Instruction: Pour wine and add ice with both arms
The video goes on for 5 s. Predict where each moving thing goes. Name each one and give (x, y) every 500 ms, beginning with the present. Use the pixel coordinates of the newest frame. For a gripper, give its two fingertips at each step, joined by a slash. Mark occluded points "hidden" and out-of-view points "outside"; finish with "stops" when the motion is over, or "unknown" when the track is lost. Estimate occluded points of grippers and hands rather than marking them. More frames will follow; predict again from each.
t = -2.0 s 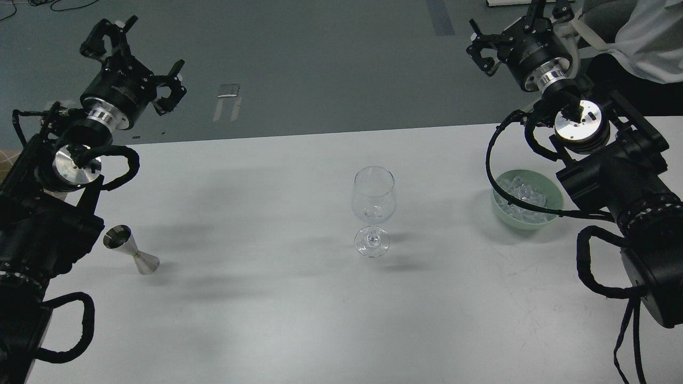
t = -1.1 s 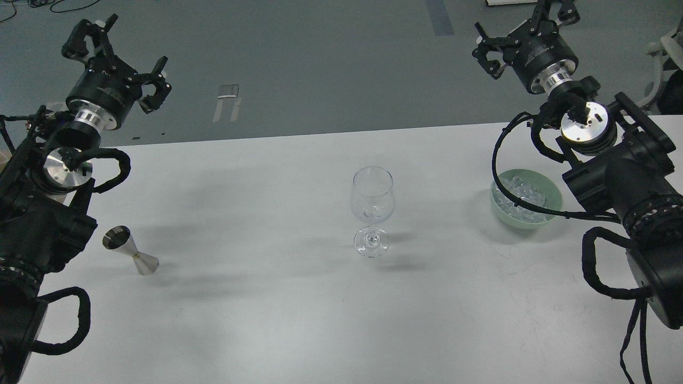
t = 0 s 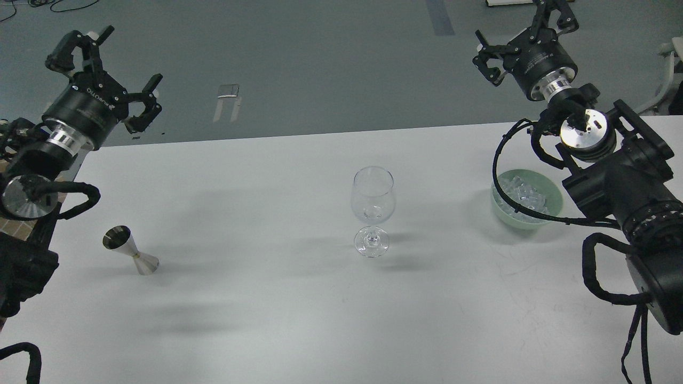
robot's left gripper: (107, 28)/(154, 72) (65, 71)/(121, 117) (33, 180)/(94, 217) (63, 242)/(120, 266) (100, 263)/(148, 281) (101, 263)/(150, 276) (107, 251)/(156, 265) (103, 253)/(151, 267) (106, 240)/(151, 252) (118, 232)/(143, 238) (125, 231)/(136, 234)
robot's right gripper: outside/(480, 32) (528, 4)/(481, 42) (528, 21)/(482, 57) (527, 27)/(483, 62) (527, 30)/(483, 65) (527, 35)/(483, 70) (528, 42)/(484, 76) (527, 42)/(484, 76) (527, 47)/(484, 80) stops

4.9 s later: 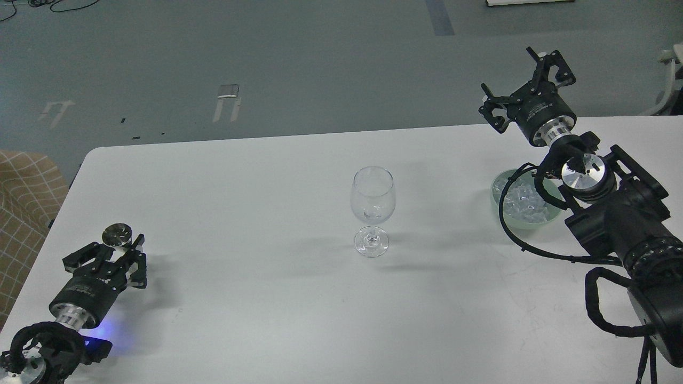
steel jigger: (127, 250) (127, 239) (131, 219) (172, 177) (216, 150) (267, 146) (300, 151) (331, 162) (347, 171) (347, 166) (348, 159)
robot's left gripper: (124, 233)/(137, 236) (129, 227)/(136, 229) (136, 204)/(140, 205) (161, 156)/(163, 157) (225, 141)/(226, 142) (280, 132)/(281, 133) (315, 139)/(316, 139) (341, 149)/(341, 149) (363, 163)/(364, 164) (360, 153)/(361, 154) (360, 145)/(360, 146)
robot's right gripper: (528, 52)/(485, 85) (528, 58)/(486, 91) (533, 55)/(491, 88) (543, 53)/(500, 86) (545, 60)/(502, 93) (545, 62)/(503, 95) (556, 65)/(512, 97) (557, 64)/(514, 96) stops

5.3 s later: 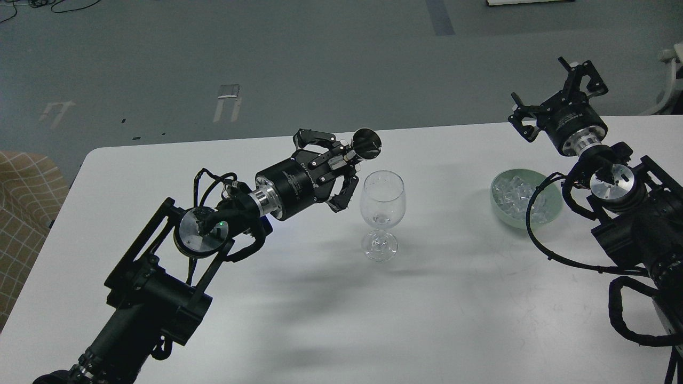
steel jigger: (349, 156) (347, 143) (346, 131) (350, 129) (354, 136) (356, 139) stops
robot's left gripper: (363, 146)/(363, 147) (355, 130)/(356, 131) (356, 117)/(356, 118) (365, 115)/(365, 116) (366, 126)/(366, 127) (366, 129)/(367, 130) (372, 125)/(372, 126) (372, 127)/(372, 127) (370, 129)/(370, 130) (368, 131)/(368, 132) (366, 132)/(366, 133)

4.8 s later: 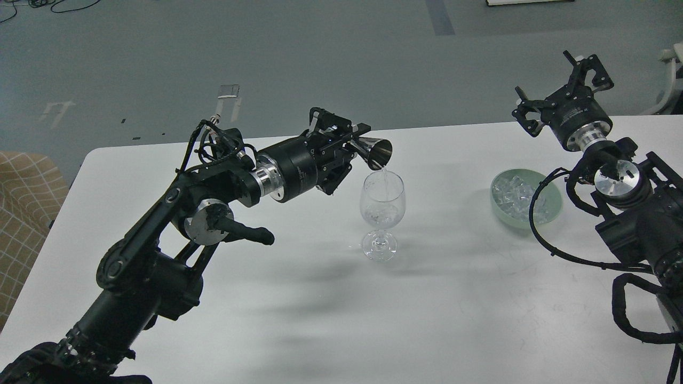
steel jigger: (359, 143) (361, 139) (363, 136) (365, 137) (367, 142) (364, 133) (310, 98) (186, 104) (139, 147) (128, 197) (146, 216)
robot's left gripper: (367, 132)/(367, 133) (368, 122)/(368, 123) (371, 123)/(371, 124) (372, 124)/(372, 125) (378, 133)/(377, 133) (376, 124)/(376, 124) (326, 77)/(326, 77) (193, 89)/(193, 89) (129, 156)/(130, 157) (143, 200)/(144, 201) (149, 209)/(156, 211)
robot's right gripper: (565, 55)/(520, 88) (567, 49)/(521, 83) (579, 43)/(531, 78) (583, 33)/(534, 68) (583, 30)/(534, 66) (590, 20)/(540, 57) (589, 25)/(540, 62) (587, 28)/(538, 65) (578, 37)/(531, 73) stops

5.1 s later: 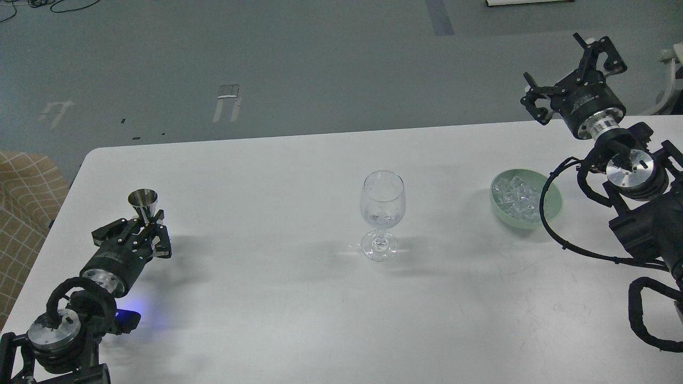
robot's left gripper: (149, 210)/(158, 212) (149, 208)/(161, 210) (152, 200)/(167, 203) (149, 199)/(171, 203) (146, 196)/(173, 202) (128, 193)/(174, 204) (113, 168)/(163, 182) (112, 100)/(163, 132) (92, 56)/(148, 88) (91, 51)/(146, 85) (82, 40)/(141, 74)
robot's right gripper: (576, 38)/(529, 74) (576, 39)/(529, 75) (577, 43)/(530, 79) (580, 43)/(533, 79) (586, 45)/(539, 81) (587, 45)/(540, 81) (594, 43)/(546, 79) (589, 27)/(540, 65) stops

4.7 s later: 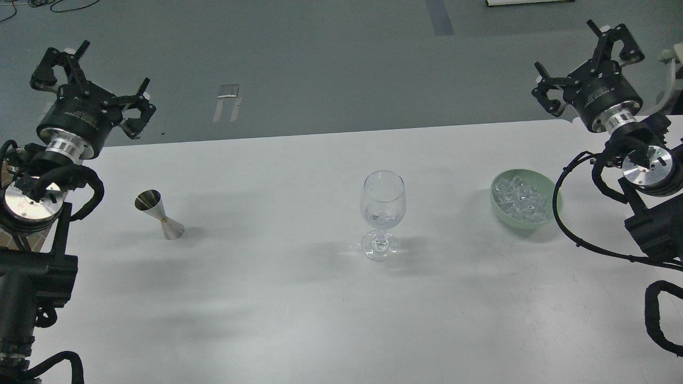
robot's left gripper: (84, 43)/(141, 77) (83, 46)/(140, 80) (99, 62)/(148, 96) (113, 61)/(161, 94) (124, 63)/(171, 97) (125, 61)/(171, 95) (140, 73)/(183, 108) (148, 79)/(190, 114) (147, 84)/(189, 118) stops
robot's right gripper: (590, 25)/(540, 64) (590, 20)/(540, 60) (588, 7)/(545, 54) outside/(538, 51) (505, 37)/(531, 64) (492, 73)/(525, 80) (498, 122)/(536, 119) (514, 165)/(546, 162) (511, 182)/(541, 179) (518, 187)/(549, 181) (514, 198)/(540, 193)

